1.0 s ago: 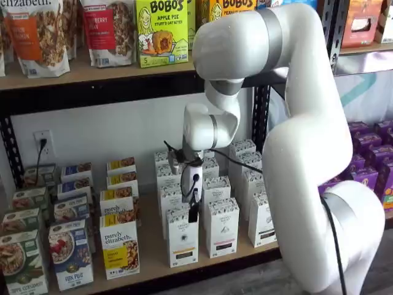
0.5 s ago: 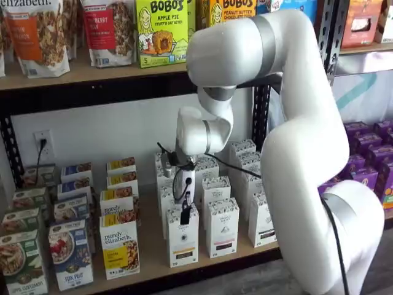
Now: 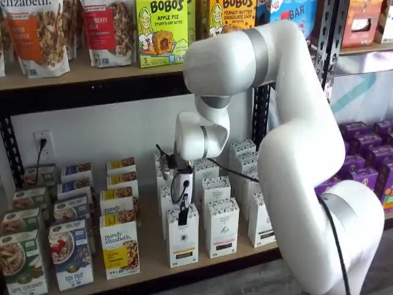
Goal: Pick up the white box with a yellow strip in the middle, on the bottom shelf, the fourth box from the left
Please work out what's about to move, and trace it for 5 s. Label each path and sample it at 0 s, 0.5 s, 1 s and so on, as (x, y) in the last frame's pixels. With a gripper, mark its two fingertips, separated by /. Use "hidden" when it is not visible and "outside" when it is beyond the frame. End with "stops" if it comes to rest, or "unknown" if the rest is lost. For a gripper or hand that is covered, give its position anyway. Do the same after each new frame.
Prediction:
white box with yellow strip: (183, 237) (183, 237) (183, 237) (183, 237) (183, 237) (183, 237) (183, 237) (183, 237) (183, 238) (182, 241) (184, 245)
gripper: (182, 222)/(177, 203) (183, 222)/(178, 204) (185, 222)/(179, 204) (186, 225)/(180, 207) (186, 229)/(181, 211) (185, 228)/(180, 214) (184, 229)/(180, 215) (184, 228)/(180, 216) (183, 229)/(180, 218) (183, 231)/(180, 220) (185, 235)/(182, 224)

